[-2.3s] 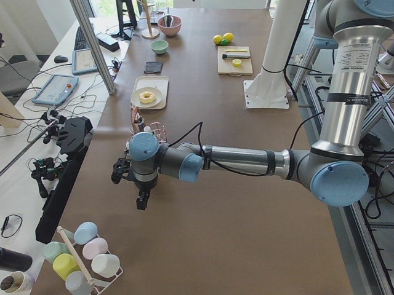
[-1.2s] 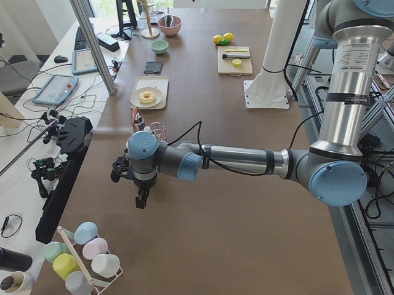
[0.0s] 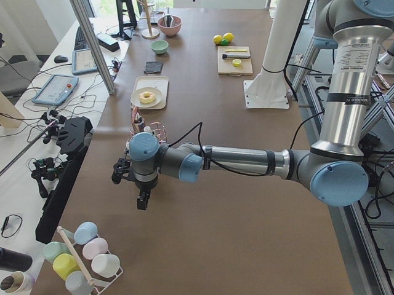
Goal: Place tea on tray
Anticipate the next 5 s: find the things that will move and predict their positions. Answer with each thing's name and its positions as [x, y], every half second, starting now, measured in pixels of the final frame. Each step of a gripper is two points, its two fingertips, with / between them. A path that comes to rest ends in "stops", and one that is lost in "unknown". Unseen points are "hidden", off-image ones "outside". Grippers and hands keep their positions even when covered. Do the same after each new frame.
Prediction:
robot's left gripper: [145, 207]/[151, 186] [145, 207]/[151, 186] [144, 206]/[151, 186] [145, 207]/[151, 186] [145, 207]/[151, 186] [144, 203]/[150, 182] [146, 167]/[157, 150] [151, 125]/[163, 110] [145, 119]/[158, 105] [152, 119]/[160, 103] [159, 112]/[165, 96]

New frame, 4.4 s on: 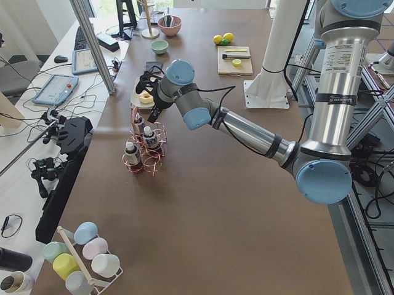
robot's left gripper: [150, 120]/[159, 104] [158, 113]/[165, 97] [160, 114]/[165, 100] [155, 117]/[160, 105] [149, 126]/[155, 114] [146, 130]/[153, 118] [145, 134]/[151, 124] [145, 135]/[149, 127] stops

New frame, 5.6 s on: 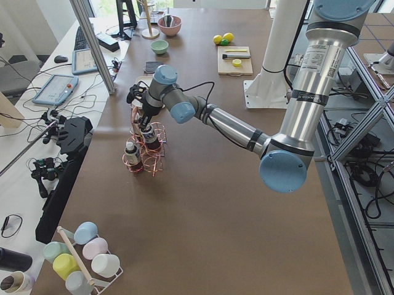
tea bottle with white cap: [150, 137] [150, 127] [157, 115] [168, 103] [177, 90] [183, 81] [188, 79] [194, 81] [199, 82] stops
robot's left gripper: [142, 129]/[144, 123] [141, 115]/[144, 110] [139, 104]/[142, 99] [157, 87]/[158, 82] [171, 78]/[172, 73] [178, 68]/[179, 65] [189, 66]/[190, 63] [196, 69]/[197, 66] [197, 71]/[197, 68] [197, 72]/[198, 69] [197, 72]/[199, 64]

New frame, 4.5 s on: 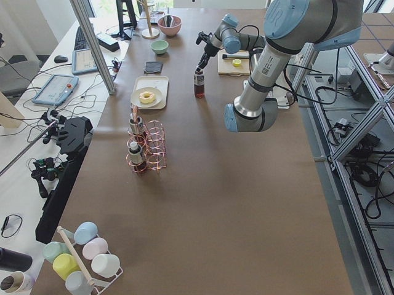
robot's left gripper: [197, 72]/[198, 69] [197, 71]/[199, 63] [185, 67]/[188, 59] [160, 80]/[164, 69] [132, 101]/[137, 88] [118, 131]/[124, 116] [117, 170]/[119, 151] [125, 199]/[125, 178] [133, 201]/[132, 179] [134, 204]/[133, 182] [134, 205]/[133, 183]
robot's right gripper: [192, 4]/[194, 0] [191, 3]/outside [189, 3]/outside [184, 0]/outside [178, 5]/[178, 2] [175, 20]/[173, 16] [178, 42]/[178, 37] [188, 51]/[188, 45] [197, 63]/[196, 55] [198, 70]/[197, 62] [199, 72]/[199, 65]

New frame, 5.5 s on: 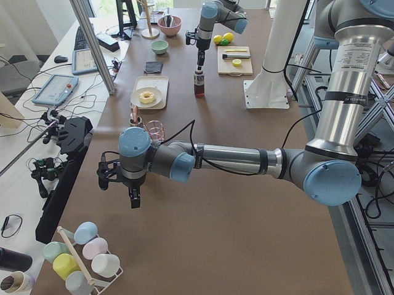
tea bottle with white cap: [199, 83] [199, 83] [198, 81] [193, 78] [188, 74] [171, 67] [154, 61] [151, 63] [151, 67] [150, 71] [150, 71]
robot's left gripper: [134, 205]/[132, 183] [134, 205]/[132, 183] [133, 205]/[131, 183] [132, 205]/[130, 183] [132, 205]/[130, 183] [132, 205]/[130, 182] [128, 201]/[126, 179] [124, 198]/[123, 176] stops
robot's right gripper: [198, 72]/[198, 67] [198, 71]/[197, 66] [198, 73]/[198, 68] [198, 73]/[197, 69] [188, 64]/[188, 61] [172, 54]/[173, 51] [151, 49]/[152, 46] [142, 51]/[143, 48] [144, 58]/[145, 55] [145, 61]/[146, 58] [147, 63]/[148, 60]

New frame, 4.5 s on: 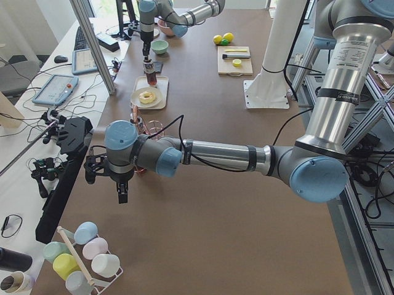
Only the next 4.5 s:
robot's left gripper: [123, 200]/[122, 178] [123, 201]/[122, 179] [123, 201]/[122, 179] [123, 201]/[122, 179] [125, 203]/[123, 181] [136, 212]/[134, 190] [155, 224]/[151, 201] [159, 222]/[155, 200] [157, 219]/[154, 196] [156, 219]/[153, 196]
robot's right gripper: [146, 61]/[147, 58] [147, 63]/[148, 60] [146, 63]/[148, 57] [145, 56]/[148, 48] [161, 34]/[164, 26] [179, 17]/[181, 8] [187, 5]/outside [188, 5]/outside stops

